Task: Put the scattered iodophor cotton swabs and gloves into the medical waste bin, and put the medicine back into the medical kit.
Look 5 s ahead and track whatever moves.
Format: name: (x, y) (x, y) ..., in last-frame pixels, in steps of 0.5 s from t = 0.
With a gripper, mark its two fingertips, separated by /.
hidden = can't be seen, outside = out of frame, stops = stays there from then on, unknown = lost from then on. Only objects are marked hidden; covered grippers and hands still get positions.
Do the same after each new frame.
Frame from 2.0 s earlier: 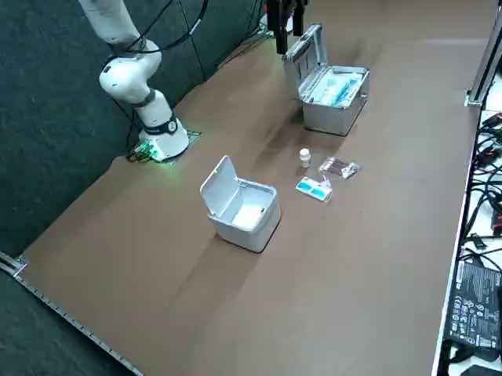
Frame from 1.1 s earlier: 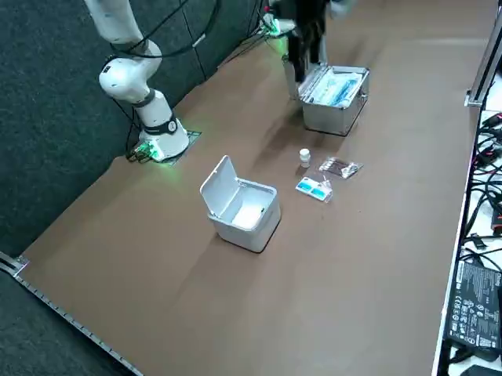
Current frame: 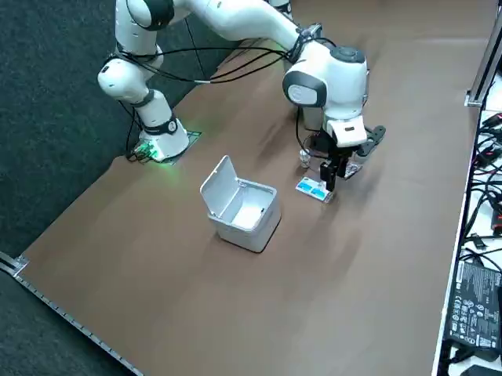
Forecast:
blue and white glove packet: (315, 189) (315, 189) (315, 189) (315, 189) (315, 189) (315, 189) (315, 189) (315, 189) (314, 188) (314, 188) (306, 172)
black robot gripper: (329, 190)/(340, 175) (331, 190)/(338, 181) (330, 182)/(336, 174) (330, 174)/(334, 168) (325, 177)/(330, 171) (321, 182)/(328, 176) (321, 188)/(328, 180) (321, 194)/(329, 184) (322, 195)/(329, 186) (325, 194)/(329, 189) (317, 174)/(321, 169)

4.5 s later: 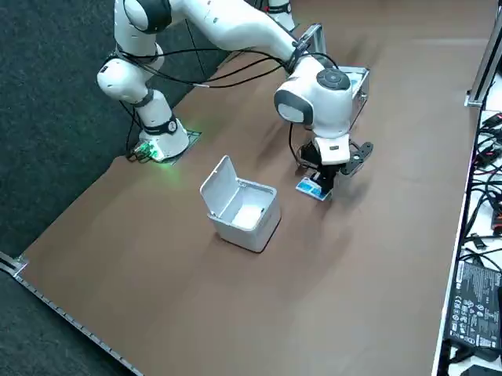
blue and white glove packet: (314, 188) (306, 172) (299, 155) (272, 175) (242, 201) (244, 209) (245, 217) (246, 222) stops
black robot gripper: (325, 194)/(329, 189) (317, 174)/(321, 169) (309, 154)/(313, 150) (282, 175)/(286, 170) (252, 203)/(256, 197) (278, 179)/(286, 169) (304, 155)/(315, 142) (326, 144)/(337, 128) (342, 159)/(344, 145) (355, 172)/(349, 159) (357, 173)/(352, 162)

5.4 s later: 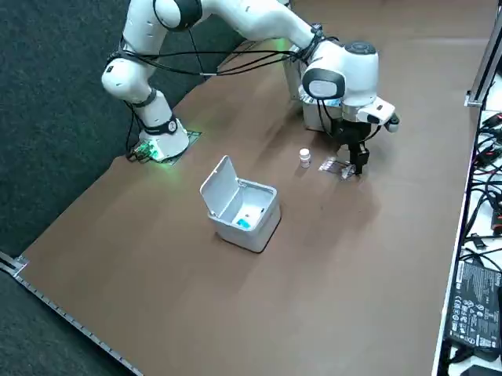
clear packet of brown iodophor swabs: (339, 168) (339, 172) (326, 172) (313, 172) (298, 176) (279, 190) (260, 204) (249, 216) (250, 220) stops
black robot gripper: (358, 175)/(354, 164) (357, 174)/(355, 169) (342, 173)/(341, 168) (327, 172)/(326, 166) (310, 174)/(309, 168) (286, 185)/(286, 176) (262, 196)/(264, 185) (252, 197)/(254, 184) (271, 180)/(271, 166) (285, 171)/(286, 157) (298, 161)/(300, 147)

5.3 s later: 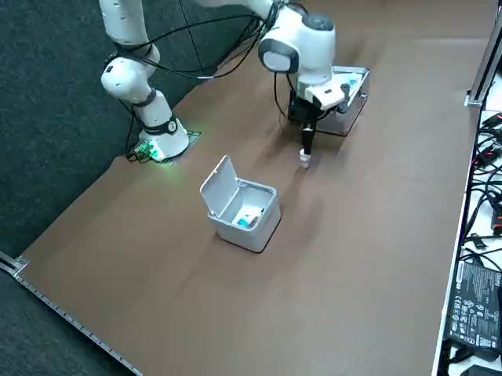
small white medicine bottle: (305, 158) (305, 158) (309, 153) (313, 148) (318, 143) (337, 102) (348, 82) (350, 80) (350, 83) stops
black robot gripper: (307, 155)/(309, 141) (302, 163)/(307, 149) (306, 157)/(312, 145) (310, 151)/(316, 141) (314, 146)/(321, 137) (333, 103)/(341, 95) (342, 83)/(352, 74) (345, 82)/(354, 73) (345, 86)/(355, 77) stops

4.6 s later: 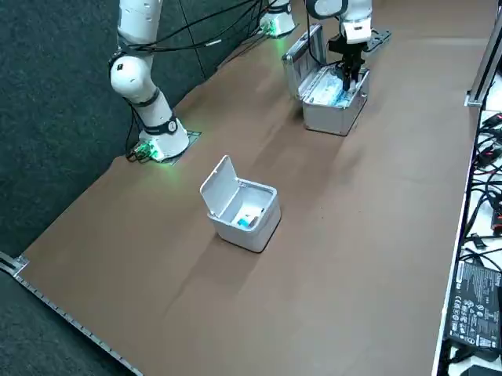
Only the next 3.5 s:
black robot gripper: (346, 90)/(356, 81) (346, 89)/(358, 78) (345, 87)/(360, 74) (341, 67)/(356, 53) (325, 57)/(339, 40) (306, 48)/(320, 31) (280, 47)/(296, 28) (266, 47)/(284, 28)

